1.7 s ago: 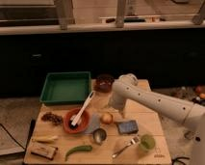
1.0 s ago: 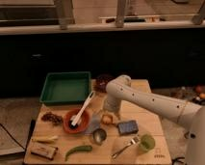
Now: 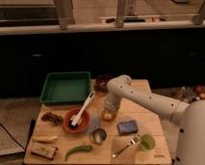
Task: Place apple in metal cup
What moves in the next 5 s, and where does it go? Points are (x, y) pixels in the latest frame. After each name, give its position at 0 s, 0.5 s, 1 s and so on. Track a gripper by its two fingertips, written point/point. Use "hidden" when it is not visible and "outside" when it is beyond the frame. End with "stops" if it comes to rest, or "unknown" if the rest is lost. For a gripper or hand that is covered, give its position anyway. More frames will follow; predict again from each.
red-yellow apple: (108, 116) (108, 116) (108, 117) (108, 118) (108, 119) (108, 120) (108, 121) (107, 122) (105, 124) (104, 126) (102, 128)
robot's right gripper: (108, 118)/(106, 118) (109, 110)/(108, 110) (108, 106)/(107, 106) (110, 110)/(108, 110) (110, 115)/(109, 114) (108, 118)/(107, 118) (107, 122)/(106, 122) (105, 126)/(104, 126) (103, 129)/(101, 129) (101, 132)/(100, 132) (100, 132)/(98, 133)

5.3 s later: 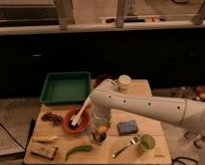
red-yellow apple: (101, 129) (101, 129) (102, 129) (101, 131) (101, 132) (100, 133) (100, 134) stops
robot's right gripper: (100, 133)/(98, 133) (99, 133)/(98, 134) (100, 132)/(99, 133) (100, 134)/(98, 135) (100, 136)/(97, 137) (106, 134)/(89, 141) (109, 133)/(86, 142) (109, 133)/(86, 142) (109, 132)/(86, 142) (109, 130)/(86, 140) (110, 126)/(87, 136)

